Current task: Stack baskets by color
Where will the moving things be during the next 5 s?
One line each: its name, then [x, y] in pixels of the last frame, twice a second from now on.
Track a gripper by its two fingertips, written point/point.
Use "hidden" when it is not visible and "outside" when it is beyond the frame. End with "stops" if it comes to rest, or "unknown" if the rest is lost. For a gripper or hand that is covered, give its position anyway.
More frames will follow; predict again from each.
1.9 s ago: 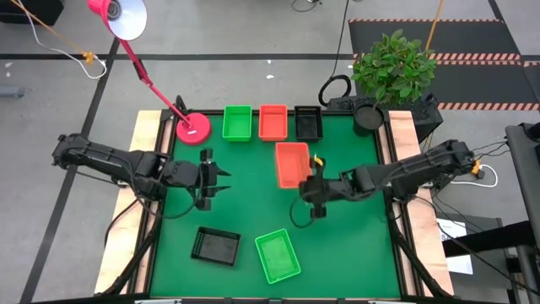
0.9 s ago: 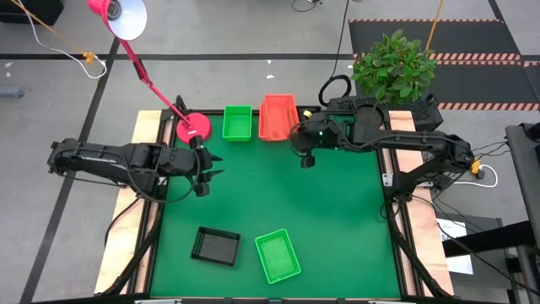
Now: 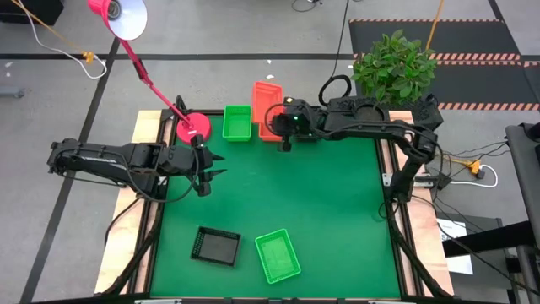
orange basket: [267, 103] [268, 106] [270, 106] [271, 106] [273, 106] [276, 114] [276, 115] [274, 117] [274, 119] stops
robot's left gripper: [225, 159]/[227, 170] [225, 159]/[226, 170] [225, 159]/[226, 170] [225, 159]/[226, 170] [224, 159]/[226, 170] [224, 159]/[226, 170] [225, 159]/[226, 170] [225, 159]/[227, 169] [225, 159]/[227, 170] [225, 160]/[227, 171] [227, 174]/[227, 185]
robot's right gripper: [269, 123]/[269, 122] [270, 124]/[270, 124] [270, 125]/[270, 124] [270, 123]/[270, 123] [272, 124]/[272, 124] [276, 131]/[276, 131] [276, 130]/[276, 129] [275, 133]/[275, 132] [275, 134]/[276, 128] [275, 141]/[276, 132] [281, 175]/[281, 165]

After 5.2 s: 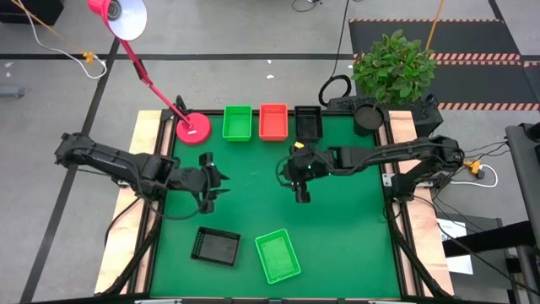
black basket: [216, 246] [216, 246] [216, 246] [216, 246] [218, 245] [222, 218] [244, 184] [261, 162] [267, 154] stops
robot's left gripper: [229, 180]/[230, 190] [212, 210]/[208, 220] [197, 232]/[189, 237] [202, 235]/[193, 238] [204, 232]/[198, 234] [199, 216]/[198, 216] [220, 188]/[219, 188] [245, 170]/[245, 170] [249, 168]/[248, 168] [254, 172]/[253, 173] [261, 173]/[260, 177]
robot's right gripper: [279, 184]/[278, 174] [286, 197]/[285, 188] [281, 197]/[280, 188] [281, 197]/[280, 188] [280, 197]/[279, 187] [278, 196]/[278, 186] [270, 182]/[272, 172] [263, 184]/[265, 174] [256, 181]/[259, 172] [260, 177]/[262, 171] [264, 175]/[264, 175]

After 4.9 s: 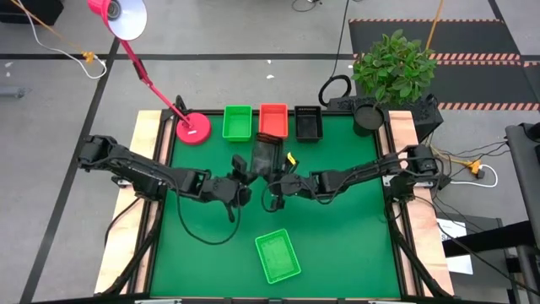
black basket: [267, 155] [279, 141] [291, 126] [302, 114] [307, 109] [307, 113] [307, 117] [308, 119] [309, 121] stops
robot's left gripper: [258, 175]/[258, 176] [258, 167]/[259, 179] [238, 158]/[240, 172] [237, 154]/[240, 167] [240, 156]/[242, 169] [240, 156]/[242, 169] [240, 156]/[242, 169] [240, 156]/[242, 169] [240, 156]/[242, 169] [242, 156]/[244, 169] [256, 169]/[257, 183]
robot's right gripper: [263, 175]/[263, 174] [273, 176]/[273, 176] [288, 160]/[288, 160] [305, 128]/[305, 128] [306, 126]/[306, 126] [305, 131]/[305, 131] [306, 133]/[306, 133] [307, 136]/[307, 135] [306, 137]/[306, 133] [306, 138]/[308, 128] [309, 175]/[311, 164]

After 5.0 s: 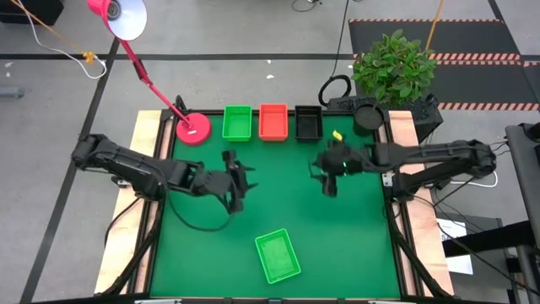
green basket: [278, 256] [278, 256] [278, 256] [277, 253] [272, 244] [265, 227] [258, 190] [243, 139] [245, 109] [244, 106] [237, 114]
robot's left gripper: [256, 169]/[257, 183] [281, 222]/[280, 236] [285, 274]/[284, 289] [287, 266]/[289, 280] [284, 270]/[284, 271] [270, 252]/[270, 252] [258, 218]/[258, 218] [244, 161]/[244, 162] [246, 132]/[246, 133] [247, 125]/[247, 126] [240, 129]/[240, 129]
robot's right gripper: [309, 175]/[311, 164] [314, 190]/[314, 179] [318, 201]/[318, 189] [318, 201]/[318, 189] [318, 202]/[318, 190] [318, 202]/[318, 190] [319, 202]/[319, 190] [319, 201]/[319, 189] stops

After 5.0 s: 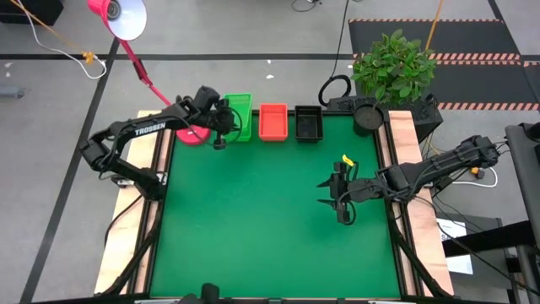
robot's left gripper: [240, 129]/[240, 129] [239, 131]/[239, 132] [240, 136]/[240, 136] [241, 130]/[241, 136] [243, 125]/[245, 133] [245, 149]/[244, 158] [241, 160]/[240, 169] [233, 168]/[233, 169] [234, 167]/[234, 168] [232, 169]/[232, 169] [226, 171]/[226, 171]
robot's right gripper: [317, 198]/[316, 186] [316, 198]/[316, 186] [316, 198]/[316, 186] [316, 198]/[316, 186] [315, 196]/[315, 184] [316, 191]/[316, 185] [325, 186]/[325, 186] [329, 182]/[329, 182] stops

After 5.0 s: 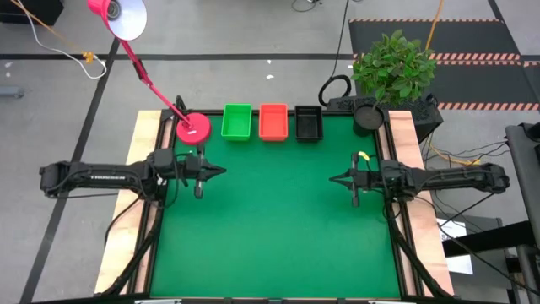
robot's left gripper: [226, 171]/[226, 171] [222, 170]/[222, 170] [219, 169]/[219, 169] [217, 170]/[217, 170] [217, 170]/[217, 171] [217, 173]/[217, 173] [216, 178]/[216, 178] [210, 179]/[210, 179] [210, 180]/[210, 180] [210, 183]/[210, 183] [209, 185]/[209, 186]
robot's right gripper: [329, 179]/[329, 179] [331, 178]/[331, 178] [335, 176]/[335, 176] [340, 172]/[340, 172] [340, 171]/[340, 171] [339, 180]/[339, 180] stops

